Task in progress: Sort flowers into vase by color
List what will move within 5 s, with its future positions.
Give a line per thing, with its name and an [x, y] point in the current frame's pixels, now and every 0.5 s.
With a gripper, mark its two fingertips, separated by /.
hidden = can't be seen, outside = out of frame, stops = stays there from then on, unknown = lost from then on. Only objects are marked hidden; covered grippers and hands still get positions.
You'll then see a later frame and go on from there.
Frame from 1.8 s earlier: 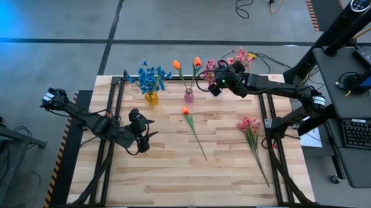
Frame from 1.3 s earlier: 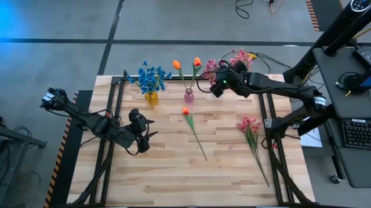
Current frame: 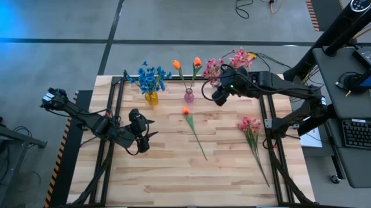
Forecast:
orange tulip: [193, 129] [193, 129] [193, 129] [193, 129] [193, 129] [194, 128] [190, 124] [184, 110] [185, 97] [185, 121] [185, 135]
robot's left gripper: [155, 122]/[158, 131] [155, 122]/[158, 131] [155, 122]/[158, 131] [155, 123]/[158, 132] [155, 122]/[158, 131] [155, 122]/[158, 131] [155, 122]/[158, 131] [155, 122]/[158, 131] [155, 122]/[158, 131] [174, 135]/[174, 146] [192, 136]/[193, 146]
robot's right gripper: [217, 87]/[222, 82] [210, 115]/[213, 109] [198, 134]/[200, 129] [191, 133]/[193, 129] [190, 129]/[193, 125] [191, 128]/[192, 126] [190, 126]/[190, 126] [184, 111]/[184, 110] [188, 94]/[188, 94] [186, 123]/[186, 123] [188, 135]/[188, 135]

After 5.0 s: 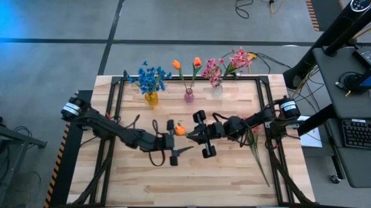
orange tulip: [185, 135] [185, 136] [184, 135] [185, 135] [186, 136] [187, 137] [186, 136] [186, 136] [186, 134] [185, 123] [185, 95]
robot's left gripper: [192, 136]/[193, 146] [196, 140]/[196, 142] [193, 140]/[193, 140] [190, 141]/[190, 141] [184, 139]/[184, 139] [184, 138]/[184, 138] [185, 138]/[185, 138] [185, 136]/[185, 136] [185, 136]/[185, 136] [182, 132]/[184, 141] [171, 126]/[173, 136]
robot's right gripper: [188, 135]/[188, 135] [189, 137]/[189, 137] [187, 137]/[187, 136] [185, 138]/[183, 129] [188, 135]/[187, 126] [189, 135]/[188, 124] [189, 141]/[187, 130] [181, 142]/[180, 132] [181, 136]/[181, 134] [182, 129]/[182, 129] [183, 96]/[183, 96]

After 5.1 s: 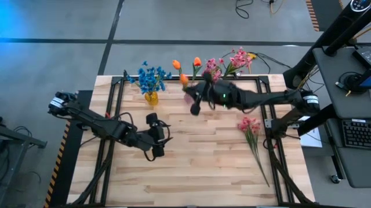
orange tulip: [185, 89] [186, 88] [187, 87] [184, 86] [183, 83] [183, 80] [183, 80] [184, 80] [184, 84] stops
robot's left gripper: [170, 126]/[172, 137] [169, 133]/[168, 144] [160, 128]/[159, 139] [156, 121]/[157, 131] stops
robot's right gripper: [183, 90]/[183, 90] [185, 77]/[185, 77] [183, 86]/[183, 85] [181, 85]/[182, 85] [181, 79]/[181, 79] [181, 76]/[181, 76] [182, 76]/[182, 76] [182, 76]/[183, 76] [180, 78]/[184, 76] [182, 83]/[187, 80] [190, 107]/[193, 104]

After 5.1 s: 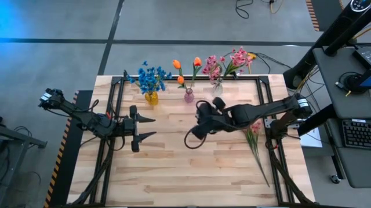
long-stemmed pink flower bunch: [253, 142] [253, 142] [253, 142] [253, 142] [253, 142] [253, 142] [251, 142] [249, 143] [237, 137] [218, 126] [199, 116]
robot's right gripper: [195, 115]/[197, 111] [224, 128]/[228, 123] [236, 132]/[242, 127] [245, 143]/[251, 140] [248, 145]/[254, 142] [248, 147]/[257, 143] [247, 147]/[254, 144] [248, 147]/[250, 146] [238, 146]/[238, 146] [204, 143]/[204, 143] [196, 126]/[196, 126]

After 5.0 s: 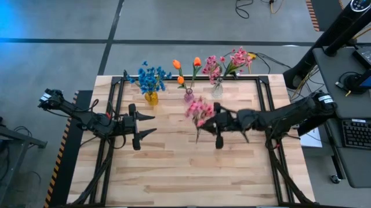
long-stemmed pink flower bunch: [199, 116] [215, 96] [227, 82] [231, 75] [235, 69] [235, 66] [234, 64] stops
robot's left gripper: [155, 118]/[156, 128] [154, 116]/[156, 126] [153, 113]/[156, 124] [149, 104]/[154, 114] stops
robot's right gripper: [196, 126]/[196, 126] [211, 98]/[211, 97] [221, 88]/[221, 87] [230, 78]/[230, 77] [228, 74]/[228, 73] [229, 71]/[230, 70] [227, 69]/[227, 68] stops

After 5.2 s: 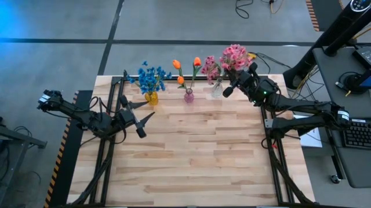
long-stemmed pink flower bunch: [232, 62] [231, 63] [222, 66] [223, 65] [228, 62] [230, 61] [233, 59] stops
leafy pink flower sprig: [235, 64] [235, 64] [238, 59] [238, 60] [233, 56] [230, 53] [229, 52] stops
clear glass vase: [217, 90] [217, 89] [219, 85] [219, 83] stops

